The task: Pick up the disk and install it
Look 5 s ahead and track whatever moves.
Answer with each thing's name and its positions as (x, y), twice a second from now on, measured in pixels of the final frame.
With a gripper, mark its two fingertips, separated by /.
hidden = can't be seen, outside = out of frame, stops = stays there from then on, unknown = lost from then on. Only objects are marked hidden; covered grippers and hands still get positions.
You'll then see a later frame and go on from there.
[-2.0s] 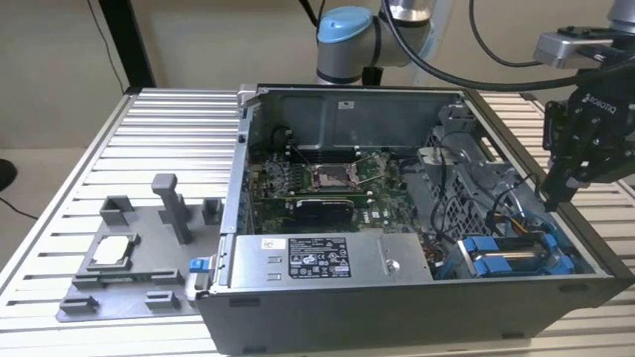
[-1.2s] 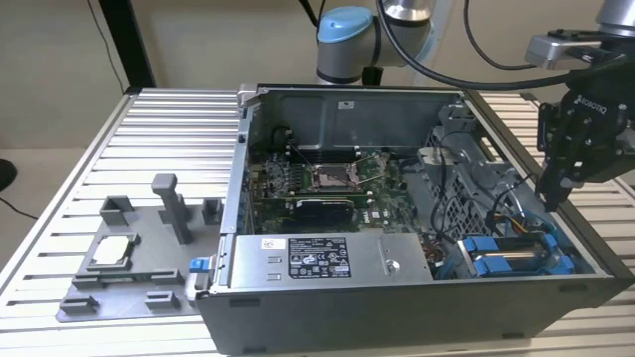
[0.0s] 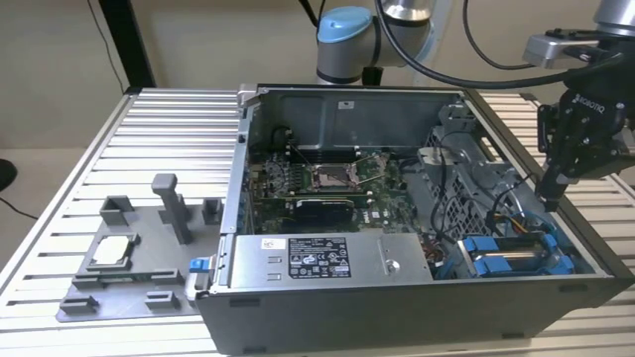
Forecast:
gripper: (550, 193)/(550, 193) (534, 168)/(580, 207) (534, 172)/(582, 211) (534, 174)/(582, 212) (532, 174)/(580, 211) (531, 173)/(578, 210) (531, 175)/(578, 211) (548, 202)/(548, 202) stops

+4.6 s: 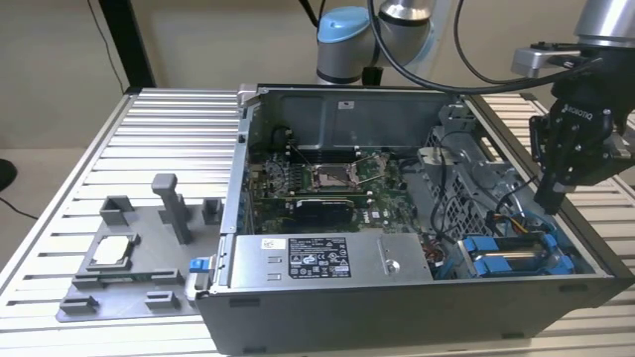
gripper: (548, 202)/(548, 202) (547, 202)/(547, 202) (537, 201)/(537, 201) (521, 201)/(521, 201) (510, 203)/(510, 203) (507, 203)/(507, 203) (503, 207)/(503, 207) (503, 213)/(503, 213) stops

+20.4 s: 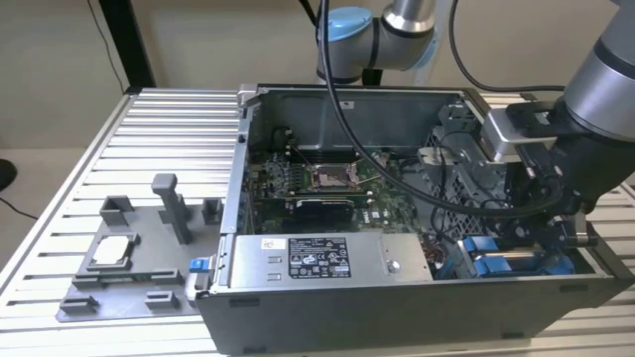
gripper: (511, 233)/(511, 233) (511, 233)/(511, 233) (511, 233)/(511, 233) (511, 233)/(511, 233) (511, 233)/(511, 233) (511, 233)/(511, 233) (510, 235)/(510, 235) (509, 237)/(509, 237) (509, 237)/(509, 237) (502, 198)/(534, 260) (511, 185)/(545, 249)

